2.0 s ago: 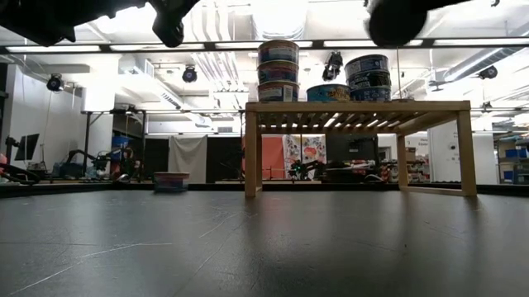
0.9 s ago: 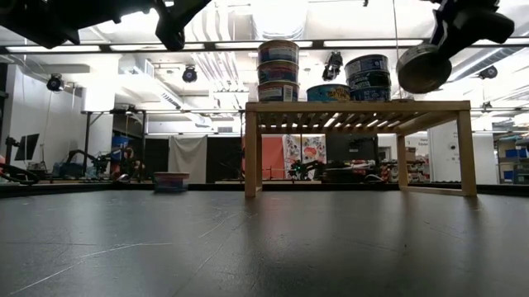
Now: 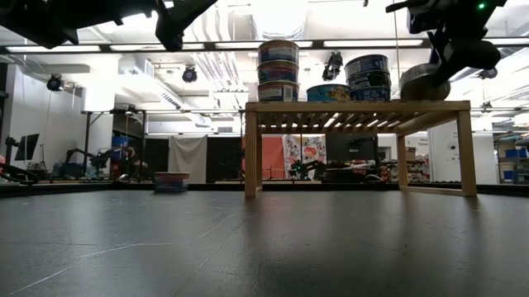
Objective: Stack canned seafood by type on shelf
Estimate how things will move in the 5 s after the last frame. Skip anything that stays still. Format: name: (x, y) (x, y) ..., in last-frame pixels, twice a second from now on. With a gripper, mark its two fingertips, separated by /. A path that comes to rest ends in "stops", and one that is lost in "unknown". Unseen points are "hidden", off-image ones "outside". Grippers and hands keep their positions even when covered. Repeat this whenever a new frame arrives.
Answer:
green-labelled can: (425, 85) (427, 93) (427, 93) (427, 93) (423, 94) (420, 94) stops
left gripper: (222, 0)/(217, 1) (222, 0)/(217, 1) (221, 7)/(219, 9) (220, 14)/(220, 18) (220, 15)/(220, 19) (220, 16)/(220, 20) (220, 19)/(220, 23) (220, 19)/(220, 23) (220, 16)/(220, 20) (219, 13)/(219, 17) (208, 8)/(208, 12)
right gripper: (433, 66)/(431, 86) (428, 78)/(433, 96) (441, 69)/(445, 79) (454, 60)/(457, 62) (449, 69)/(452, 71) (443, 78)/(447, 80) (434, 73)/(437, 75) (410, 64)/(413, 65) (371, 59)/(374, 61) (331, 55)/(335, 57) (324, 65)/(327, 66)

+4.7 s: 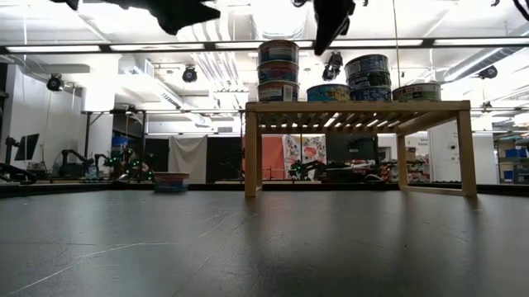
left gripper: (219, 12)/(219, 16) (201, 5)/(201, 9) (191, 2)/(191, 6) (192, 4)/(192, 8) (193, 5)/(193, 9) (187, 43)/(186, 47) (181, 82)/(179, 85) (181, 101)/(178, 104) (191, 90)/(188, 94) (199, 80)/(197, 85) (203, 74)/(201, 79)
right gripper: (316, 54)/(319, 55) (329, 73)/(332, 74) (337, 84)/(340, 85) (335, 83)/(339, 84) (334, 82)/(338, 83) (331, 63)/(335, 66) (328, 44)/(331, 48) (326, 32)/(329, 37) outside outside outside

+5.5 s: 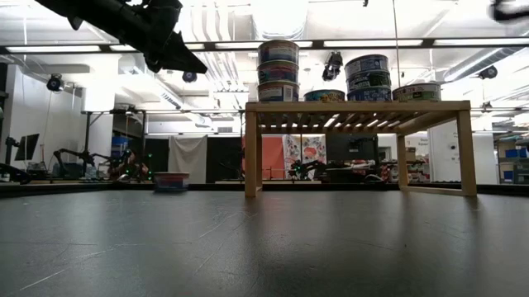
blue and pink can: hidden (434, 186) (434, 186) (430, 186) (341, 189) stops
left gripper: (207, 68)/(205, 73) (208, 68)/(206, 73) (207, 59)/(205, 66) (193, 26)/(193, 33) (201, 49)/(199, 56) (221, 71)/(219, 79) (241, 89)/(239, 98) (263, 92)/(261, 102) (284, 99)/(281, 110) (293, 94)/(281, 124) (297, 95)/(278, 137)
right gripper: outside (368, 79)/(373, 85) (371, 99)/(376, 104) (422, 163)/(430, 167) (319, 100)/(325, 107) (341, 108)/(347, 116) (367, 118)/(373, 126) (397, 128)/(404, 136) (379, 123)/(385, 131) (376, 135)/(383, 144) (376, 146)/(383, 155)

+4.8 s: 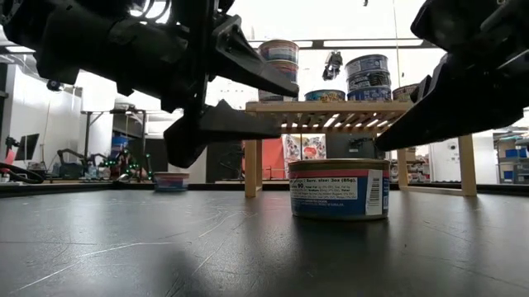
blue and pink can: (340, 189) (341, 189) (342, 187) (379, 158) (401, 163) (396, 162) (390, 163) (391, 162) (391, 162) (390, 162) (385, 157)
left gripper: (298, 92)/(280, 132) (296, 100)/(275, 145) (293, 102)/(269, 148) (317, 123)/(283, 175) (395, 92)/(350, 152) (391, 101)/(350, 154) (392, 101)/(350, 154) (427, 92)/(362, 148) (421, 128)/(360, 168) (416, 165)/(358, 187) (404, 173)/(352, 185)
right gripper: (374, 142)/(381, 151) (379, 153)/(386, 161) (382, 153)/(389, 162) (408, 167)/(416, 178) (416, 161)/(422, 172) (412, 153)/(418, 164) (407, 121)/(414, 132) (415, 130)/(420, 141) (414, 141)/(419, 151) (413, 151)/(419, 162) (417, 135)/(423, 145)

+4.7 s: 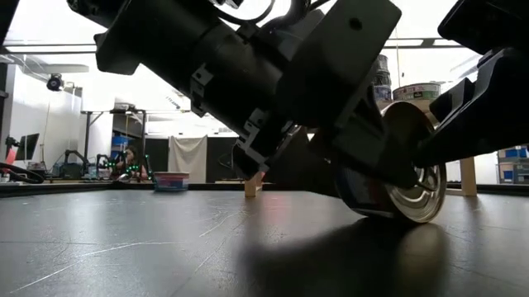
blue and pink can: (390, 163) (381, 154) (373, 145) (301, 92) (271, 77) (241, 62) (211, 46) (223, 54) (236, 62) (249, 66) (252, 78)
left gripper: (414, 180)/(357, 195) (398, 169)/(348, 178) (381, 158)/(339, 162) (301, 102)/(266, 104) (271, 83)/(247, 89) (240, 63)/(229, 75) (210, 44)/(210, 60) (223, 48)/(221, 66) (237, 51)/(232, 71) (248, 55)/(245, 75) (250, 68)/(247, 87)
right gripper: (412, 155)/(418, 166) (420, 122)/(425, 132) (428, 89)/(433, 97) (442, 0)/(446, 0) (398, 24)/(401, 26) (353, 48)/(357, 52) (308, 73)/(312, 78) (317, 41)/(319, 47) (324, 18)/(327, 24) (326, 28)/(330, 33) (319, 42)/(323, 46)

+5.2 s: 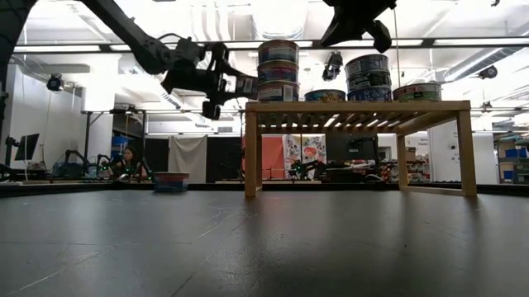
blue and pink can: (250, 87) (250, 91) (253, 91) (254, 91) (256, 90) (257, 91) stops

